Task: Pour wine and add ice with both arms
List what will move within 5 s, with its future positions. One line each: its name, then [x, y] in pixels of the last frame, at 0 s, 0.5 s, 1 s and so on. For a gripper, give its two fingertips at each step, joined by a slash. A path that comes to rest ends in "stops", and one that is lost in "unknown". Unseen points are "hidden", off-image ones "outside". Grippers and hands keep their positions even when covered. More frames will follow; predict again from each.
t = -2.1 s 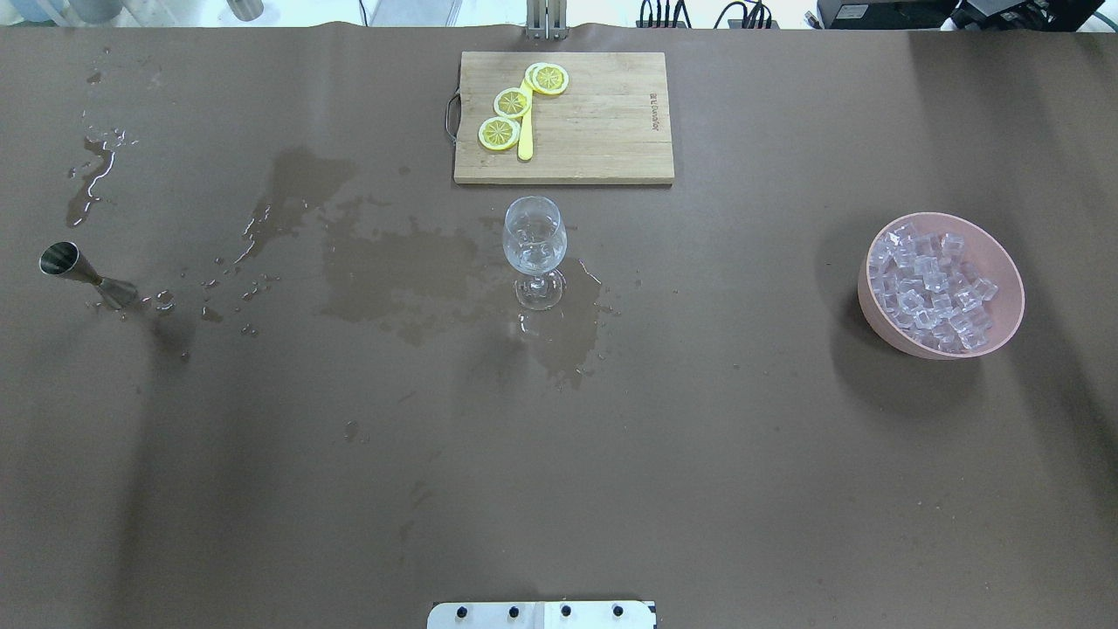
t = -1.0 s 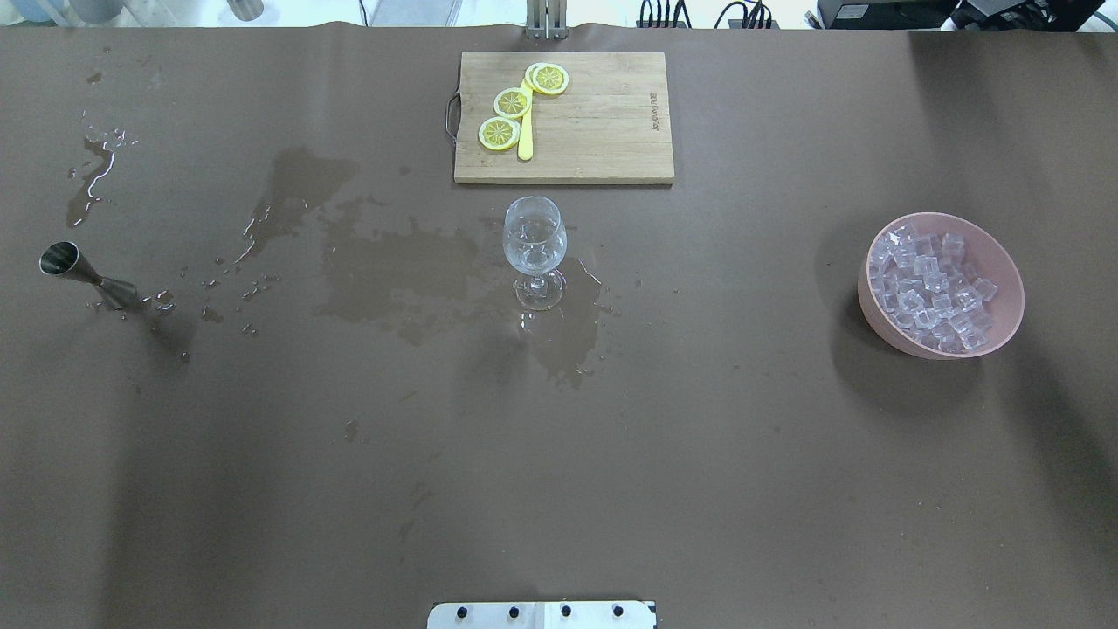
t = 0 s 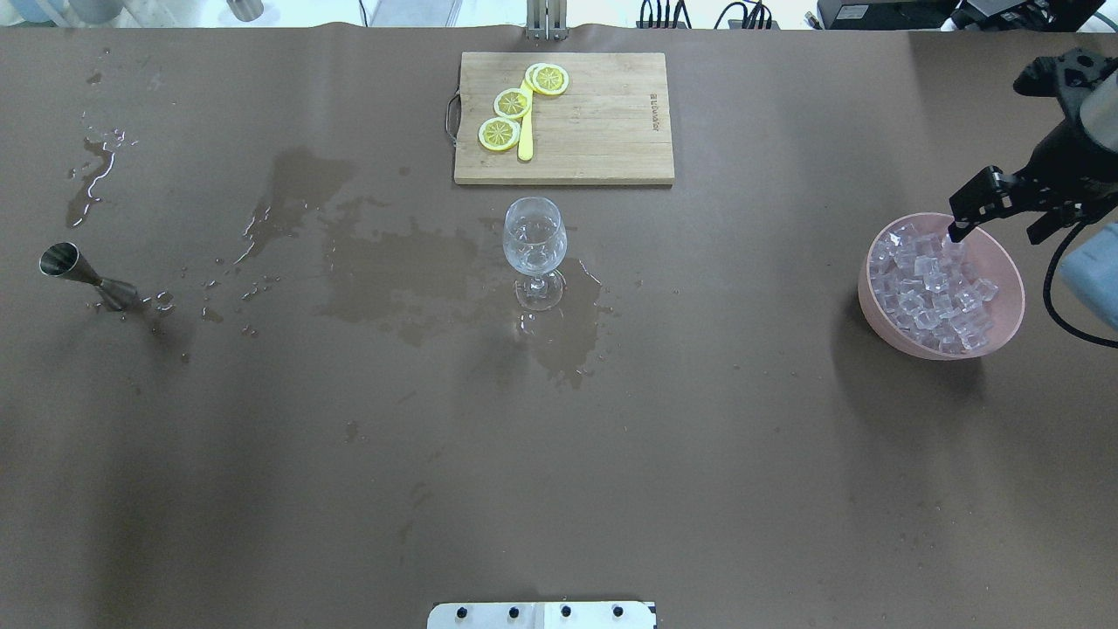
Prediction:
robot's left gripper: outside outside outside outside/[7, 319] [31, 282]/[75, 305] [67, 279]/[110, 302] [77, 261]/[121, 283] [71, 263]/[114, 283] [84, 265]/[120, 282] [98, 266]/[126, 279] [105, 268]/[124, 277]
robot's right gripper: [956, 235]/[1030, 237] [927, 242]/[1000, 241] [916, 250]/[987, 247] [901, 263]/[972, 261] [901, 276]/[966, 272] [898, 284]/[958, 279] [896, 293]/[954, 289] [900, 299]/[949, 295] stops

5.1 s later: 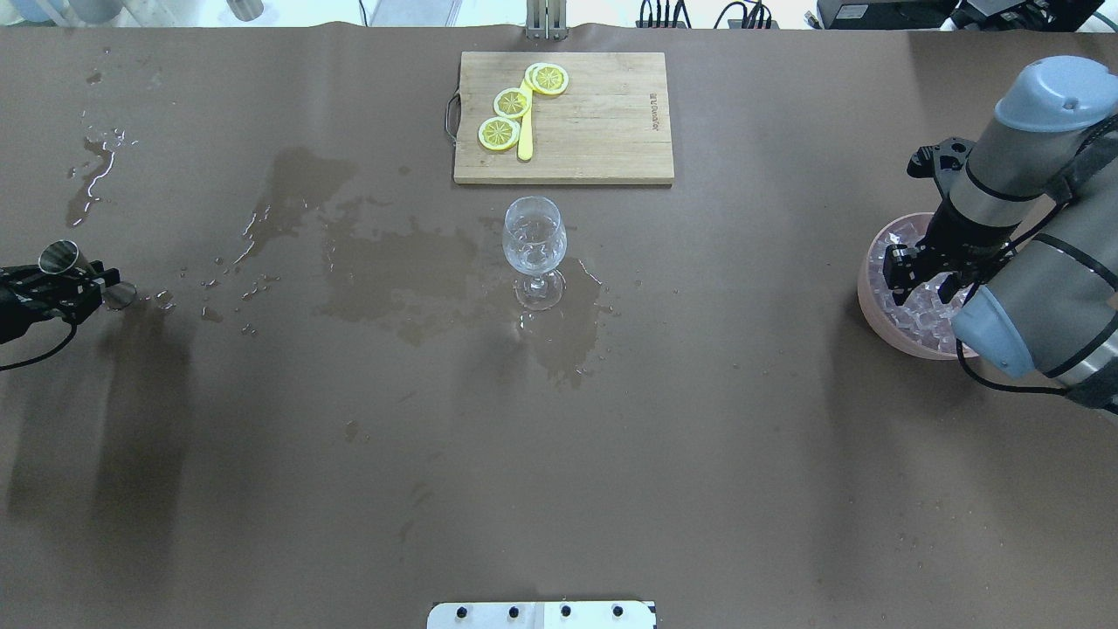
steel jigger: [89, 274] [92, 273] [108, 261] [131, 243] [179, 205] [251, 179] [329, 166] [372, 170] [406, 168] [433, 169] [450, 185]
clear ice cube: [928, 306] [928, 306] [929, 306] [929, 305] [928, 301] [939, 282] [955, 258] [965, 236] [971, 217] [973, 205] [974, 200]
robot's left gripper: [107, 269]/[122, 276] [110, 269]/[121, 274] [122, 262]/[133, 267] [152, 242]/[163, 248] [199, 207]/[210, 213] [277, 160]/[289, 164] [348, 165]/[361, 168] [388, 173]/[401, 178] [418, 179]/[432, 184] [441, 170]/[455, 179] [452, 185]/[466, 196]
robot's right gripper: [897, 300]/[939, 298] [900, 306]/[939, 306] [907, 308]/[938, 307] [912, 306]/[941, 305] [914, 301]/[933, 301] [928, 278]/[948, 278] [943, 255]/[963, 255] [952, 233]/[972, 233] [958, 217]/[979, 216] [959, 205]/[980, 205] [961, 201]/[982, 201]

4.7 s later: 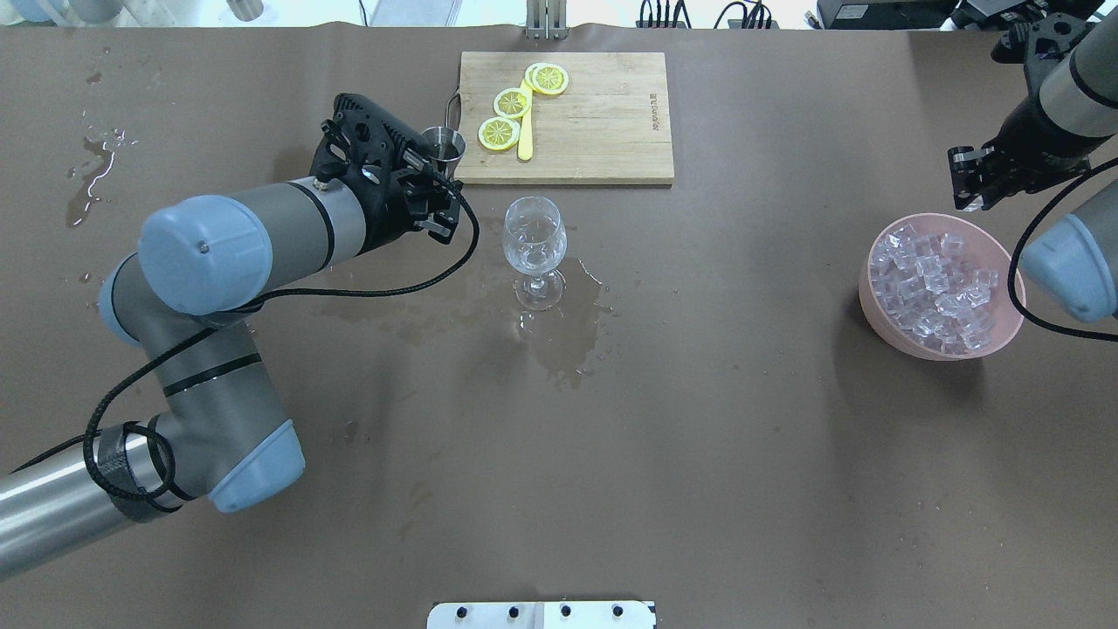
steel jigger: [442, 176] [456, 190] [465, 198] [475, 206] [485, 213] [485, 211] [482, 207] [478, 204] [476, 201] stops
robot's left gripper: [447, 178]/[461, 188] [452, 190]/[466, 201] [455, 190]/[467, 203] [466, 205]/[478, 219] [472, 206]/[483, 221] [471, 200]/[481, 215] [470, 193]/[479, 208] [461, 184]/[469, 200] [461, 178]/[468, 195] [471, 184]/[477, 201] [471, 184]/[476, 201]

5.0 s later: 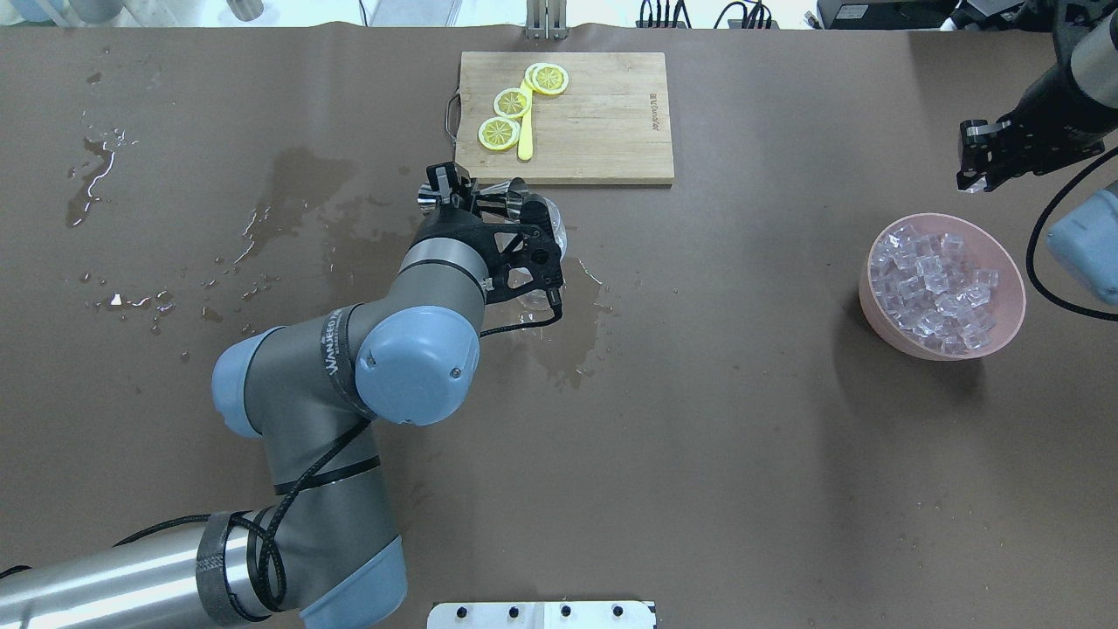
steel jigger: [472, 196] [468, 189] [465, 182] [461, 174] [463, 162] [469, 155] [478, 149] [433, 131] [350, 136] [244, 148] [144, 158]
clear ice cube: [975, 183] [974, 182] [973, 181] [968, 173] [948, 158] [928, 149] [898, 138] [841, 121] [770, 109] [671, 124] [587, 145]
robot's left gripper: [471, 184]/[476, 201] [465, 174]/[468, 191] [464, 167]/[467, 184] [456, 159]/[458, 176] [462, 144]/[461, 162] [466, 135]/[464, 153] [476, 130]/[479, 149] [424, 120]/[433, 138] [342, 120]/[354, 135] [246, 136]/[261, 148] [147, 150]/[163, 159]
robot's right gripper: [961, 184]/[982, 184] [961, 184]/[982, 184] [960, 182]/[981, 182] [954, 171]/[976, 172] [933, 157]/[955, 159] [915, 148]/[937, 150] [883, 137]/[905, 139] [827, 122]/[849, 124] [758, 110]/[780, 111] [657, 120]/[679, 118] [571, 155]/[594, 151]

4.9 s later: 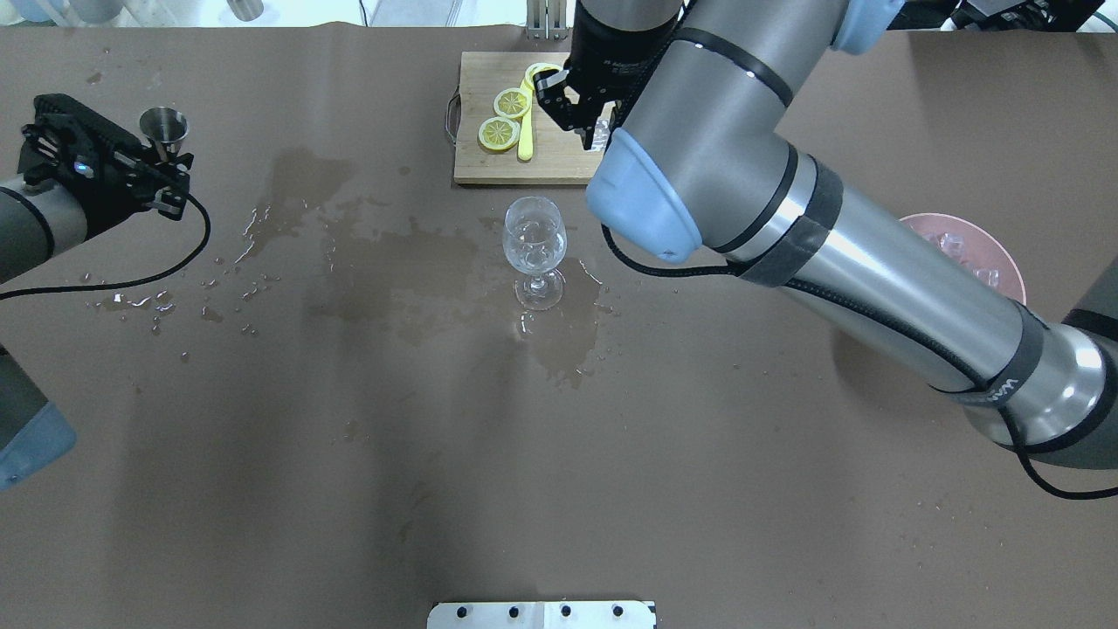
steel jigger: [168, 157] [84, 159] [44, 183] [29, 210] [33, 219] [35, 220] [34, 224] [33, 227] [36, 233] [39, 238] [42, 243]
clear ice cube: [599, 136] [558, 168] hidden hidden hidden hidden hidden hidden hidden hidden [535, 248]
robot's left gripper: [177, 148]/[193, 158] [96, 153]/[112, 159] [61, 180]/[76, 184] [42, 208]/[57, 212] [48, 217]/[62, 220] [50, 218]/[64, 221] [48, 222]/[63, 225] [48, 225]/[62, 228] [48, 226]/[62, 229] [48, 225]/[63, 228] [37, 222]/[70, 230]
robot's right gripper: [591, 143]/[613, 139] [547, 183]/[569, 178] [531, 196]/[552, 190] [528, 200]/[549, 194] [529, 209]/[549, 203] [531, 213]/[551, 206] [532, 212]/[552, 206] [529, 213]/[550, 206] [516, 212]/[560, 198] [568, 147]/[614, 137] [753, 90]/[806, 81]

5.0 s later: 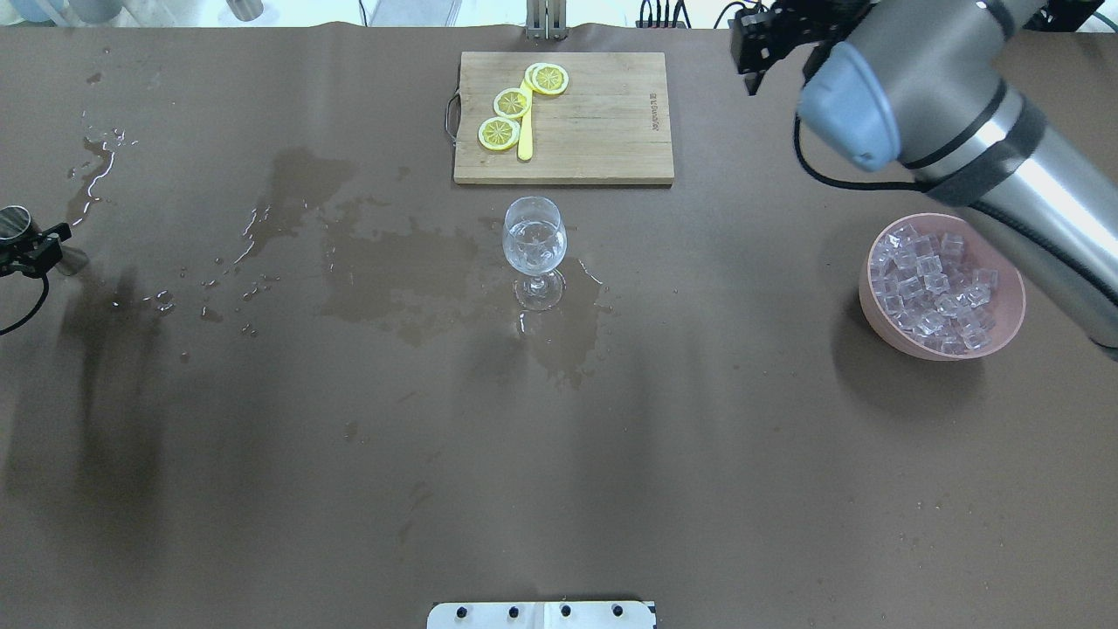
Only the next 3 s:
robot's left gripper: [37, 222]/[70, 230] [17, 223]/[76, 236] outside/[25, 283] outside outside outside outside
robot's right gripper: [751, 90]/[804, 81] [955, 70]/[1032, 56] [1102, 82]/outside outside outside outside outside

